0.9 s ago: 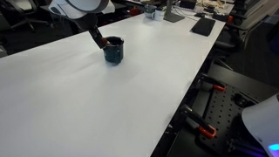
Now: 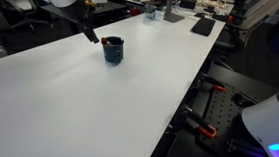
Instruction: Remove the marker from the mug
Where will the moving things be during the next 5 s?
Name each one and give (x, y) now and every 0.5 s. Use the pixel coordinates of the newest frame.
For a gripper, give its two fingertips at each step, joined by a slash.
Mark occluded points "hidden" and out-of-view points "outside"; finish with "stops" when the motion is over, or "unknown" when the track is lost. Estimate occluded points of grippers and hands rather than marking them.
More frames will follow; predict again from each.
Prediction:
marker with red-brown cap: (110, 45) (110, 45) (110, 45) (110, 45) (110, 45) (114, 41) (114, 38) (114, 38) (109, 28) (100, 17) (99, 26)
dark green mug: (113, 50) (113, 50) (113, 50) (113, 50) (113, 50) (116, 48) (118, 41) stops
gripper: (89, 26)/(96, 41) (89, 26)/(97, 41) (99, 24)/(106, 39) (101, 25)/(107, 41) (102, 27)/(107, 40) (107, 34)/(109, 39) (108, 34)/(109, 36) (108, 34)/(110, 36) (100, 22)/(101, 25) (88, 5)/(89, 8) (86, 18)/(89, 21)

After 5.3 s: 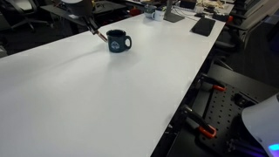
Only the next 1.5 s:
marker with red-brown cap: (101, 35) (103, 42) (102, 48) (100, 54)
gripper: (92, 30)/(94, 33) (95, 38)/(97, 40) (96, 38)/(98, 40) (94, 37)/(99, 41)

